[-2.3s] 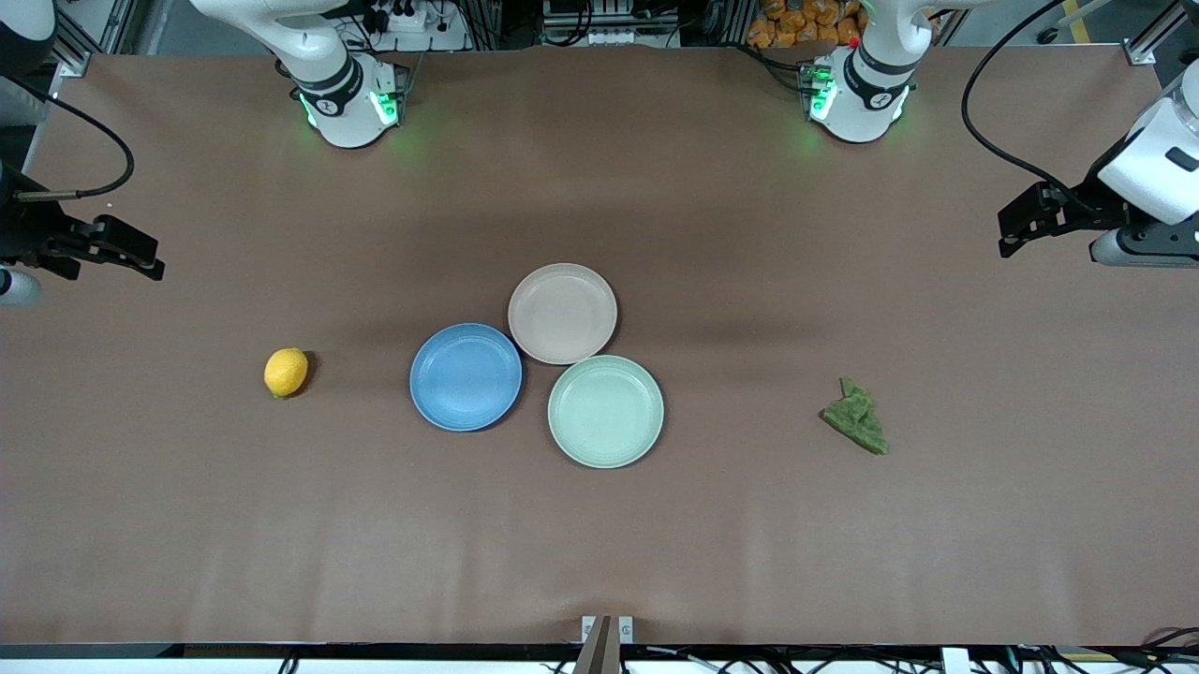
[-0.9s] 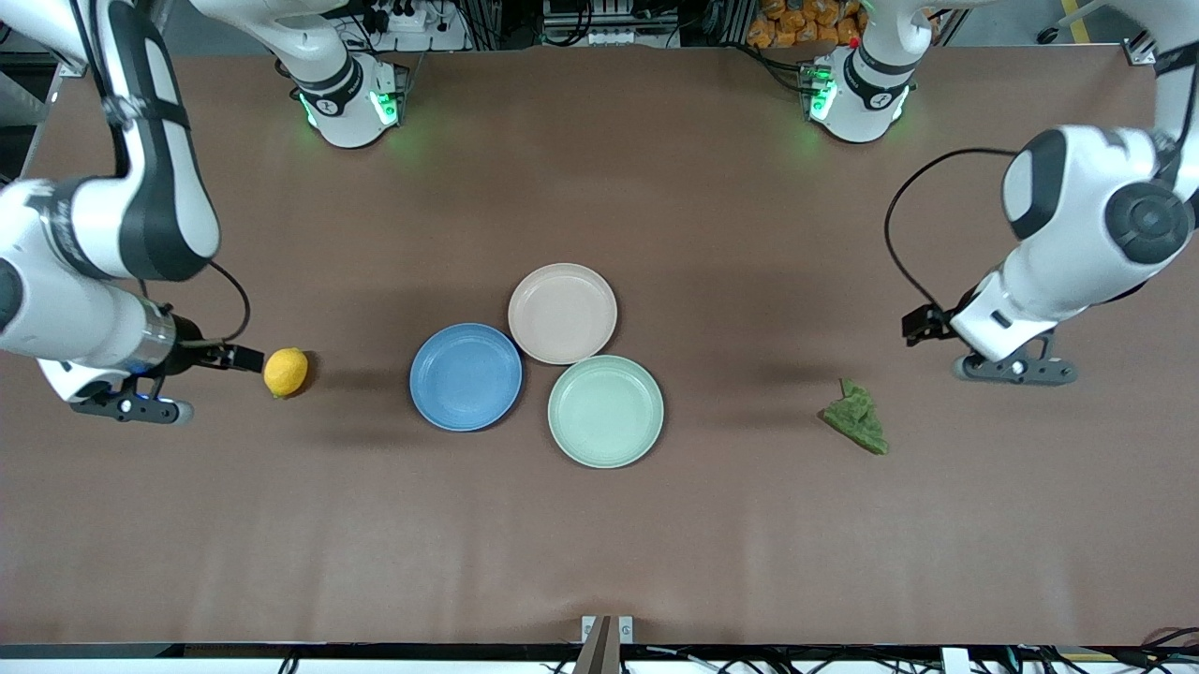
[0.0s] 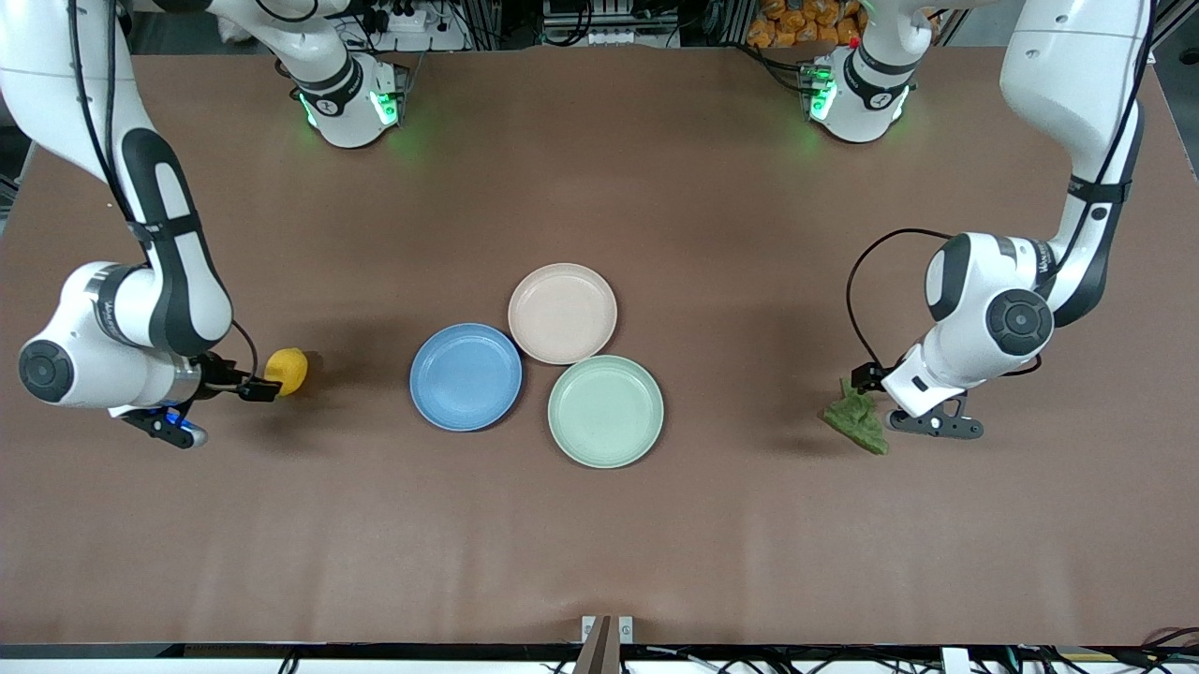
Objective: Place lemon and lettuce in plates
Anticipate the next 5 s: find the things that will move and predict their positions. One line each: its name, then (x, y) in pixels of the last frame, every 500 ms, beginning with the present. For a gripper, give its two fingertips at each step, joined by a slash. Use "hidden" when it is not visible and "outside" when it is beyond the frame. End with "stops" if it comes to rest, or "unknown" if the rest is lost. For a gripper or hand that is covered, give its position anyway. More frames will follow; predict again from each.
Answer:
yellow lemon: (287, 373) (287, 373) (287, 373) (287, 371) (343, 372) (399, 368) (446, 361) (484, 356) stops
green lettuce leaf: (856, 417) (856, 418) (856, 420) (854, 425) (816, 409) (754, 374) (687, 336) (628, 306) (597, 309) (573, 310) (573, 309)
robot's left gripper: (862, 390)/(915, 397) (841, 398)/(891, 403) (840, 407)/(871, 410) (850, 414)/(852, 414) (813, 386)/(815, 386) (738, 340)/(740, 340) (653, 282)/(655, 281) (602, 284)/(604, 283) (562, 286)/(569, 282) (553, 310)/(590, 291) (638, 343)/(691, 327)
robot's right gripper: (233, 366)/(276, 386) (250, 367)/(292, 385) (264, 366)/(299, 380) (269, 366)/(297, 377) (320, 379)/(352, 383) (410, 370)/(442, 368) (447, 365)/(478, 362) (455, 360)/(499, 358) (430, 372)/(478, 371) (322, 378)/(381, 375) (184, 335)/(252, 326)

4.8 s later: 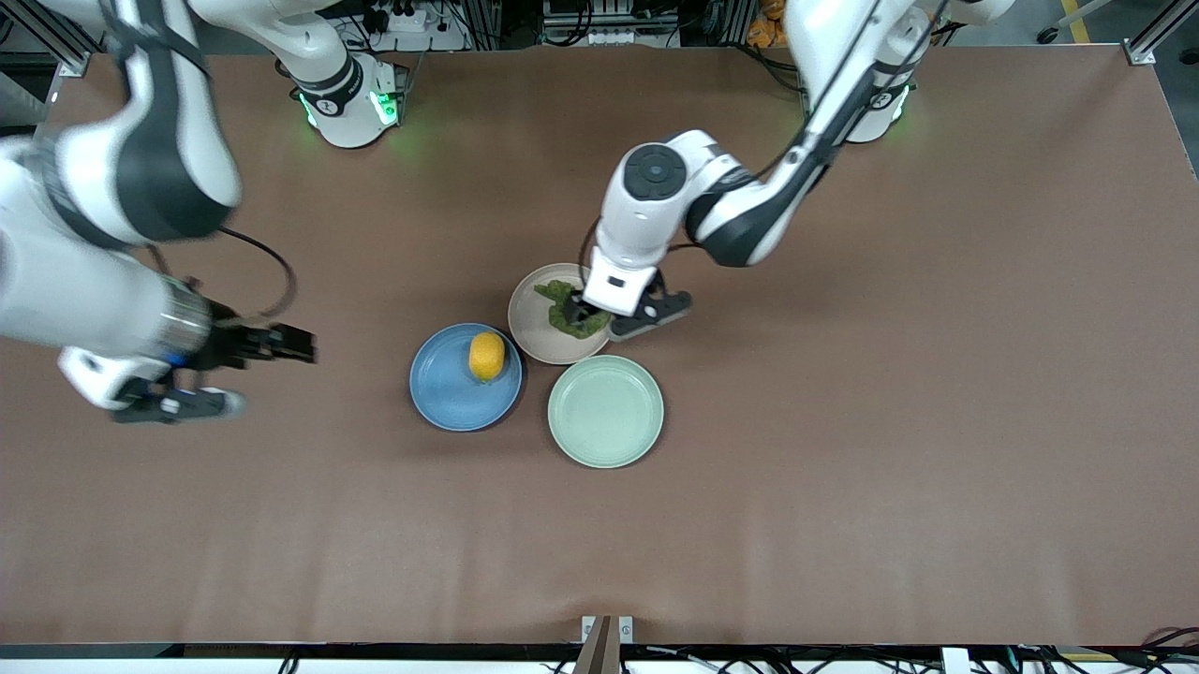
robot's left gripper: (580, 325)/(628, 306) (716, 356)/(774, 343) (825, 339)/(893, 333) (928, 287)/(1004, 283) (970, 273)/(1047, 268) (1007, 253)/(1087, 248) stops
robot's right gripper: (246, 361)/(309, 355) (133, 286)/(206, 277) (103, 248)/(179, 241) (103, 248)/(180, 241) (96, 248)/(172, 245) (85, 251)/(164, 251) stops

